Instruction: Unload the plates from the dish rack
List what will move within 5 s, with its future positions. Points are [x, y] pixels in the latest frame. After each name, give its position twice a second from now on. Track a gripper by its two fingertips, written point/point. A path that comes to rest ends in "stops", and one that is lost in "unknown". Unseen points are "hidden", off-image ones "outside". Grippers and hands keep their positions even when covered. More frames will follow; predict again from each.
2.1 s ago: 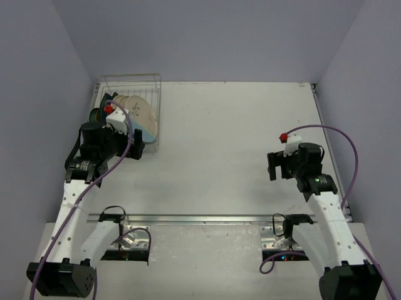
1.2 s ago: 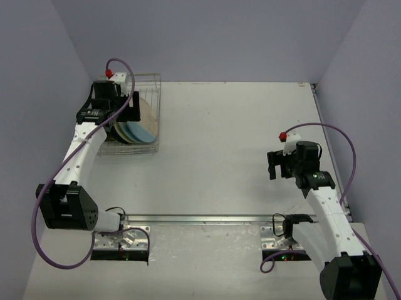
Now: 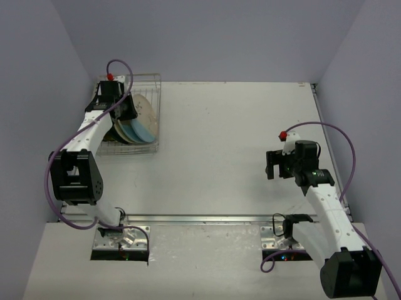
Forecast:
cream and blue round plate: [142, 118] [140, 120] [145, 113] [171, 120] [188, 145] [195, 154] [200, 155] [242, 127] [267, 116] [267, 110] [270, 108]
robot's left gripper: [135, 115]/[137, 114] [133, 114]/[134, 114] [123, 90]/[125, 90] [158, 105]/[159, 106] [179, 130]/[179, 131] [188, 139]/[188, 139] [188, 135]/[191, 141] [163, 118]/[176, 122] [159, 117]/[173, 121] [156, 116]/[172, 119] [143, 115]/[162, 113]
robot's right gripper: [266, 170]/[287, 166] [262, 166]/[282, 163] [258, 161]/[278, 158] [244, 150]/[256, 148] [227, 147]/[233, 142] [214, 155]/[217, 151] [216, 157]/[216, 156] [256, 133]/[256, 134] [275, 123]/[275, 124] [276, 116]/[276, 120] [284, 103]/[287, 120]

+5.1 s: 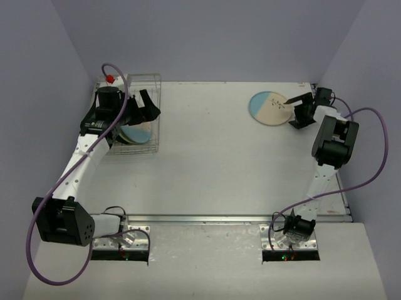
cream and blue round plate: [134, 119] [134, 119] [134, 119] [135, 119] [135, 117] [128, 106] [156, 106] [186, 132] [190, 134] [201, 132] [253, 108]
robot's left gripper: [140, 114]/[159, 112] [125, 113]/[147, 111] [115, 106]/[132, 105] [122, 112]/[133, 111] [130, 116]/[131, 115] [124, 98]/[125, 98] [143, 85]/[144, 85] [180, 119]/[180, 119] [182, 125]/[182, 126] [174, 117]/[183, 120] [155, 107]/[171, 108]
robot's right gripper: [287, 105]/[291, 122] [279, 125]/[295, 136] [267, 116]/[287, 117] [260, 130]/[280, 129] [255, 131]/[273, 130] [252, 132]/[268, 131] [242, 128]/[253, 126] [210, 141]/[215, 135] [207, 142]/[207, 141] [220, 137]/[220, 137] [263, 118]/[263, 119]

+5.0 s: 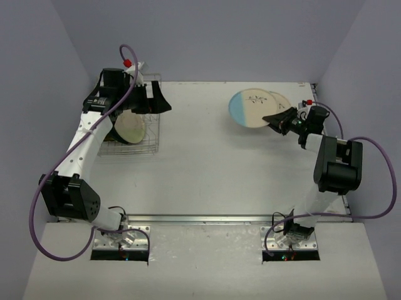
cream and blue round plate: [253, 108] [268, 106] [271, 105] [273, 104] [273, 105] stops
robot's left gripper: [155, 107]/[171, 108] [153, 105]/[169, 106] [153, 106]/[170, 107] [154, 106]/[170, 107] [154, 107]/[170, 107] [154, 107]/[170, 107] [152, 107]/[169, 107] [127, 102]/[147, 101] [101, 100]/[119, 97] [110, 116]/[126, 113] [112, 118]/[127, 116]
robot's right gripper: [263, 118]/[263, 119] [275, 114]/[275, 116] [278, 114]/[278, 115] [281, 111]/[282, 113] [283, 112]/[286, 116] [283, 113]/[290, 119] [281, 112]/[289, 117] [281, 102]/[293, 106] [266, 106]/[287, 104] [264, 120]/[284, 116] [263, 121]/[284, 118]

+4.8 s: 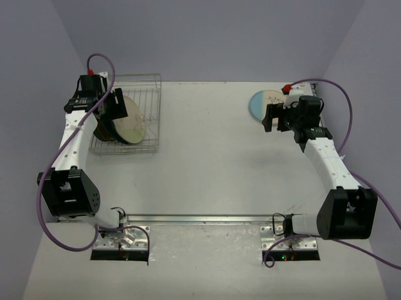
cream and green round plate: [128, 119] [128, 119] [129, 119] [131, 119] [132, 118] [139, 116] [159, 111] [189, 136] [191, 143] [193, 149] [235, 121]
robot's left gripper: [111, 117]/[126, 115] [112, 117]/[127, 115] [114, 116]/[128, 114] [124, 118]/[132, 117] [131, 118]/[132, 118] [127, 111]/[128, 111] [141, 95]/[142, 95] [184, 135]/[184, 136] [185, 141]/[185, 142] [183, 132]/[187, 143] [156, 105]/[175, 113]
robot's right gripper: [263, 121]/[284, 118] [263, 121]/[284, 118] [263, 121]/[284, 118] [263, 121]/[284, 118] [262, 124]/[283, 121] [261, 125]/[281, 122] [248, 128]/[263, 124] [218, 140]/[224, 130] [210, 148]/[211, 143] [211, 150]/[211, 149] [244, 123]/[245, 124]

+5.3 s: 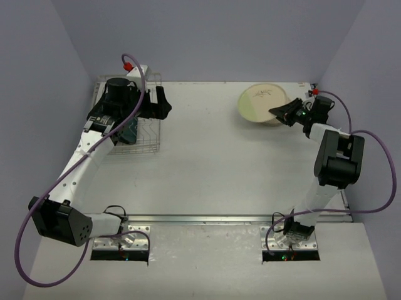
cream and green round plate: [263, 103] [274, 101] [274, 101] [273, 103] stops
dark teal square plate: [122, 119] [122, 119] [122, 119] [122, 119] [122, 119] [122, 119] [122, 119] [122, 119] [122, 119] [124, 117] [123, 110]
robot's left gripper: [150, 102]/[171, 107] [148, 103]/[169, 107] [149, 106]/[170, 110] [150, 108]/[171, 112] [149, 109]/[170, 112] [143, 108]/[165, 110] [140, 107]/[162, 109] [111, 99]/[135, 96] [106, 109]/[121, 107] [115, 115]/[121, 114] [119, 114]/[121, 114]
robot's right gripper: [270, 110]/[270, 111] [280, 107]/[281, 109] [280, 107]/[281, 109] [275, 111]/[281, 118] [270, 111]/[283, 118] [271, 113]/[286, 118] [268, 118]/[283, 124] [267, 101]/[286, 102] [257, 117]/[276, 110] [255, 119]/[274, 112] [254, 120]/[272, 112]

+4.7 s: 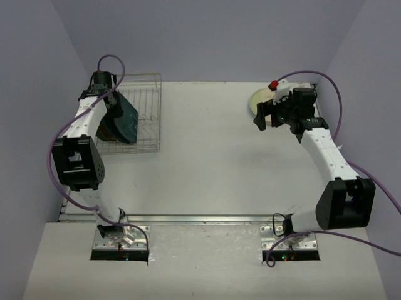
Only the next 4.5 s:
dark teal square plate: [125, 117] [121, 105] [141, 87] [175, 113] [187, 124] [189, 127] [205, 123] [225, 115] [222, 105] [218, 107]
robot's left gripper: [117, 115]/[120, 115] [116, 106]/[118, 105] [126, 84]/[128, 84] [174, 115]/[174, 115] [177, 119]/[178, 119] [177, 119]/[178, 120] [148, 101]/[165, 100] [138, 98]/[157, 97] stops
robot's right gripper: [255, 120]/[273, 112] [253, 121]/[271, 113] [242, 121]/[256, 116] [212, 129]/[218, 125] [205, 129]/[207, 129] [203, 129]/[203, 129] [224, 126]/[224, 126] [233, 124]/[233, 124] [228, 111]/[228, 113] [221, 108]/[223, 119]

